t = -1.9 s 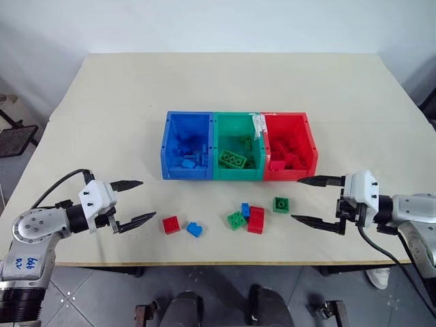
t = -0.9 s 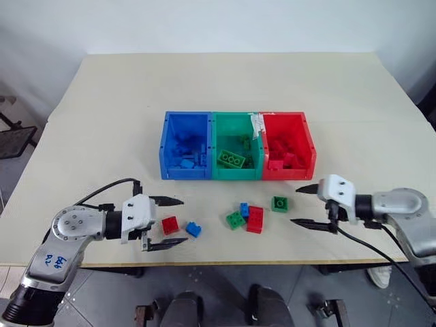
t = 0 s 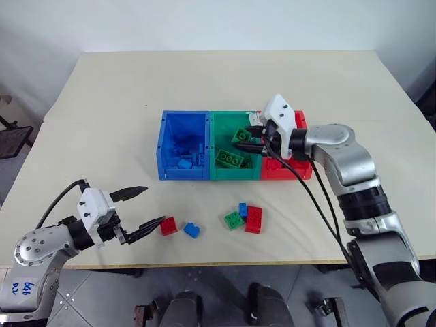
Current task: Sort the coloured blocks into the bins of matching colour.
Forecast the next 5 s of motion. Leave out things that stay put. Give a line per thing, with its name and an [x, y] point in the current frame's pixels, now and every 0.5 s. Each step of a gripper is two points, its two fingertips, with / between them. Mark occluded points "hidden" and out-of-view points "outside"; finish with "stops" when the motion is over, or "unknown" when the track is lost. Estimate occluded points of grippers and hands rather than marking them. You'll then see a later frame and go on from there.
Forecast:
dark green square block: [241, 137] [235, 138] [229, 139] [226, 140] [226, 140] [224, 140] [226, 140] [224, 140] [226, 140] [226, 140] [223, 140]
long red block: [253, 219] [253, 219] [252, 219] [253, 219] [252, 217] [274, 170] [274, 141] [270, 144] [271, 145] [271, 145] hidden
narrow blue block: [243, 210] [242, 210] [242, 209] [242, 209] [242, 209] [240, 209] [242, 210] [240, 209] [242, 209] [237, 202] [213, 166]
left gripper: [149, 188]/[166, 216] [165, 190]/[176, 221] [181, 192]/[187, 226] [190, 196]/[193, 230] [175, 194]/[181, 228] [170, 172]/[186, 202] [156, 167]/[175, 194] [171, 180]/[183, 212] [174, 190]/[184, 223] [164, 197]/[175, 230] [149, 191]/[166, 220]
right gripper: [244, 129]/[234, 144] [258, 155]/[251, 177] [272, 182]/[268, 210] [268, 202]/[267, 235] [249, 203]/[249, 230] [278, 158]/[270, 185] [285, 117]/[269, 140] [310, 161]/[301, 190] [277, 186]/[276, 217] [236, 188]/[239, 217] [215, 157]/[212, 178]

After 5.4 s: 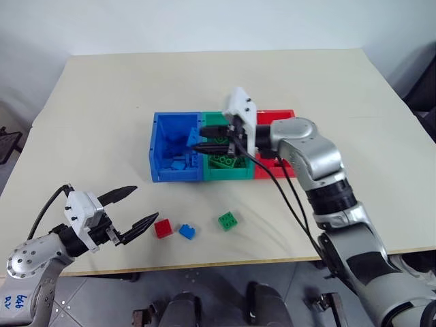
long red block: hidden hidden [264, 145] [266, 145] [268, 145] [267, 145] hidden hidden [267, 145] [273, 145] [275, 146]
narrow blue block: [193, 138] [182, 135] [181, 146] [182, 149] [185, 148] [184, 148] [181, 149] [181, 149] [184, 148] [190, 148] [191, 147]
green square block: [228, 221] [228, 221] [228, 221] [228, 221] [230, 224] [234, 191] [229, 146] [229, 144] [234, 149] [240, 149] [241, 149]
wide blue block: [187, 232] [187, 232] [187, 232] [188, 231] [190, 231] [189, 231] [187, 232] [187, 232] [189, 231] [193, 229] [197, 208]
red square block: [163, 229] [163, 229] [163, 229] [164, 228] [166, 227] [165, 227] [163, 229] [162, 230] [165, 228] [169, 226] [171, 225]
left gripper: [138, 187]/[159, 213] [148, 188]/[165, 216] [161, 185]/[175, 217] [169, 191]/[177, 225] [165, 201]/[171, 236] [155, 192]/[168, 224] [142, 182]/[162, 210] [133, 182]/[151, 210] [153, 193]/[161, 224] [193, 213]/[191, 240] [198, 201]/[200, 216]
right gripper: [199, 131]/[191, 147] [230, 144]/[223, 166] [281, 172]/[275, 204] [270, 196]/[273, 231] [233, 211]/[239, 236] [232, 182]/[229, 200] [231, 124]/[221, 143] [257, 157]/[251, 186] [279, 192]/[277, 229] [280, 198]/[279, 236] [281, 193]/[276, 229]

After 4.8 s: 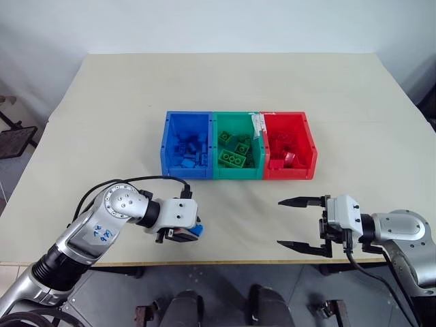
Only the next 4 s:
wide blue block: [196, 229] [199, 176] [188, 125] [191, 146] [192, 146] [192, 146] hidden hidden hidden
red square block: [171, 225] [171, 225] [171, 225] [167, 227] [168, 226] [168, 226] [209, 193] [261, 156] [285, 141]
left gripper: [200, 221]/[198, 238] [196, 171]/[203, 182] [183, 122]/[196, 129] [131, 151]/[152, 174] [127, 195]/[140, 224] [163, 213]/[169, 236] [205, 184]/[213, 199] [258, 147]/[269, 158] [275, 128]/[290, 143]
right gripper: [277, 203]/[277, 241] [287, 178]/[276, 212] [299, 157]/[281, 187] [285, 160]/[274, 193] [269, 179]/[267, 216] [272, 202]/[275, 240] [306, 197]/[295, 227] [345, 190]/[317, 209] [356, 186]/[322, 202]

